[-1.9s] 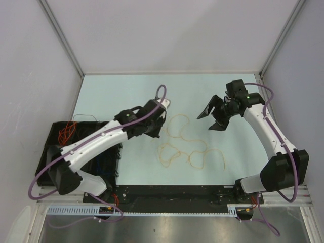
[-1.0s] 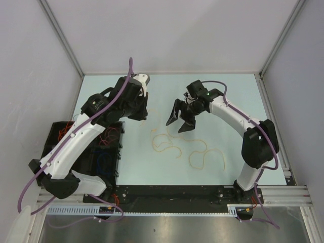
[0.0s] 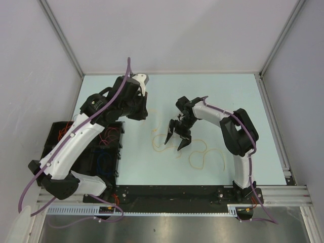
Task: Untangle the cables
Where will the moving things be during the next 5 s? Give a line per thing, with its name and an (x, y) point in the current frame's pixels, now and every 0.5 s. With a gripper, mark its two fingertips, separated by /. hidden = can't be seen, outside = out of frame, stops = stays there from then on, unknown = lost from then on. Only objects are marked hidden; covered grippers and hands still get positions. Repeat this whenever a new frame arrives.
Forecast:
yellow cable: (159, 136) (158, 135) (158, 135) (158, 135) (158, 135) (158, 135) (158, 135) (163, 127) (174, 110) (181, 108) (178, 111)
robot's left gripper: (146, 114)/(146, 114) (145, 113)/(145, 113) (145, 116)/(145, 116) (146, 116)/(146, 116) (143, 117)/(143, 117) (144, 115)/(144, 115) (144, 115)/(144, 115) (140, 114)/(149, 115) (137, 104)/(152, 106) (150, 94)/(162, 96) (168, 86)/(175, 85)
robot's right gripper: (166, 144)/(178, 150) (165, 140)/(176, 145) (171, 133)/(181, 139) (166, 142)/(175, 146) (167, 143)/(175, 146) (166, 142)/(176, 146) (170, 144)/(170, 144) (172, 126)/(172, 126) (181, 94)/(181, 94) (194, 86)/(194, 86) (192, 85)/(192, 85)

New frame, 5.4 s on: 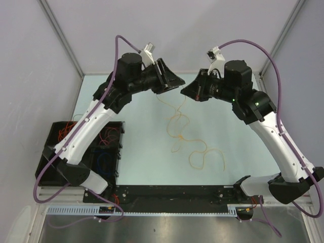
yellow cable: (175, 113) (173, 112) (137, 111) (107, 125) (81, 136) (69, 142) (70, 148) (72, 155) (76, 159) (78, 165) (80, 165)
robot's left gripper: (179, 85)/(184, 82) (178, 82)/(178, 82) (138, 83)/(138, 83) (89, 93)/(89, 93) (56, 93)/(56, 93) (41, 110)/(41, 110) (37, 115)/(37, 115) (25, 111)/(25, 111) (48, 128)/(48, 128) (62, 142)/(62, 142) (71, 148)/(72, 148)
robot's right gripper: (182, 91)/(182, 91) (175, 94)/(179, 93) (177, 90)/(187, 90) (171, 92)/(181, 92) (168, 94)/(177, 95) (164, 100)/(172, 101) (164, 102)/(173, 103) (163, 101)/(172, 102) (164, 100)/(173, 101) stops

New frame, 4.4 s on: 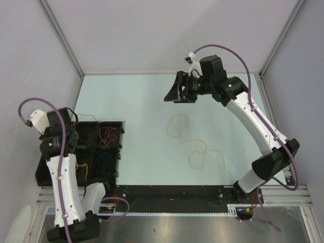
yellow cable: (77, 165) (79, 166) (83, 161) stops
yellow cable: (195, 143) (195, 143) (195, 143) (195, 143) (195, 143) (195, 143) (195, 143) (193, 143) (187, 134) (167, 107) (161, 95)
robot's left gripper: (59, 139)/(59, 139) (69, 146)/(69, 146) (75, 147)/(77, 145) (74, 153)/(78, 147) (80, 140)/(82, 137) (98, 116)/(106, 108) (113, 111)/(126, 103) (109, 109)/(123, 102) (114, 105)/(127, 100) (146, 106)/(158, 106) (161, 112)/(174, 115)
robot's right gripper: (165, 99)/(174, 101) (166, 100)/(174, 102) (166, 100)/(175, 103) (166, 101)/(174, 104) (166, 101)/(175, 104) (178, 114)/(192, 118) (181, 126)/(194, 129) (181, 123)/(185, 124) (173, 109)/(173, 109) (161, 75)/(161, 75) (160, 64)/(160, 64)

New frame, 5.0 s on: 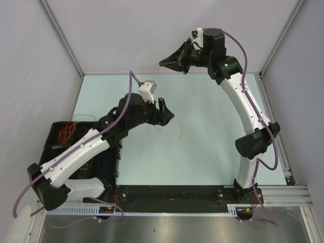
yellow cable: (161, 94) (165, 95) (173, 96) (171, 94) (171, 97) (172, 99) (174, 96) (161, 98) (124, 107) (99, 127) (97, 138)
robot's left gripper: (161, 112)/(173, 115) (163, 113)/(177, 117) (175, 114)/(175, 114) (166, 111)/(177, 115) (162, 108)/(176, 113) (171, 110)/(183, 116) (179, 117)/(179, 117) (149, 90)/(149, 90) (109, 89)/(109, 89) (86, 99)/(86, 99) (76, 104)/(76, 104)
robot's right gripper: (160, 64)/(160, 64) (166, 63)/(166, 63) (175, 65)/(175, 65) (177, 63)/(177, 63) (177, 62)/(177, 62) (175, 60)/(175, 60) (178, 59)/(178, 59) (186, 77)/(186, 77) (142, 102)/(142, 102) (110, 114)/(110, 114) (108, 128)/(108, 128)

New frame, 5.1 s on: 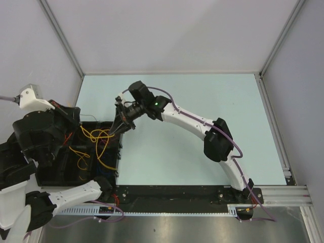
yellow cable: (97, 140) (97, 148) (98, 155) (102, 155) (105, 157) (106, 160) (106, 162) (105, 162) (99, 162) stops
robot's left gripper: (79, 107)/(79, 107) (85, 119)/(85, 119) (89, 125)/(89, 125) (93, 132)/(93, 132) (94, 134)/(94, 134) (98, 145)/(98, 145) (103, 148)/(103, 148) (97, 153)/(106, 147) (88, 132)/(104, 120) (113, 105)/(131, 101) (123, 101)/(141, 100)
robot's right gripper: (110, 135)/(110, 135) (106, 147)/(106, 147) (107, 158)/(107, 158) (107, 157)/(117, 161) (133, 128)/(143, 133) (162, 118)/(171, 125) (164, 117)/(173, 123) (167, 112)/(176, 120) (173, 101)/(181, 108) (187, 99)/(199, 104) (217, 99)/(235, 104)

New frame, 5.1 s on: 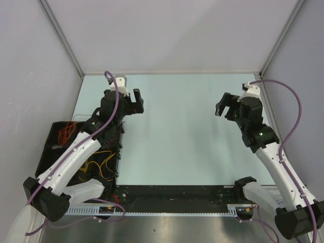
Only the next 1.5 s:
robot's left gripper: (124, 101)/(142, 100) (123, 102)/(141, 101) (118, 106)/(135, 105) (121, 106)/(139, 105)
robot's right gripper: (218, 105)/(236, 108) (232, 122)/(249, 127) (226, 121)/(242, 124) (224, 120)/(241, 122)

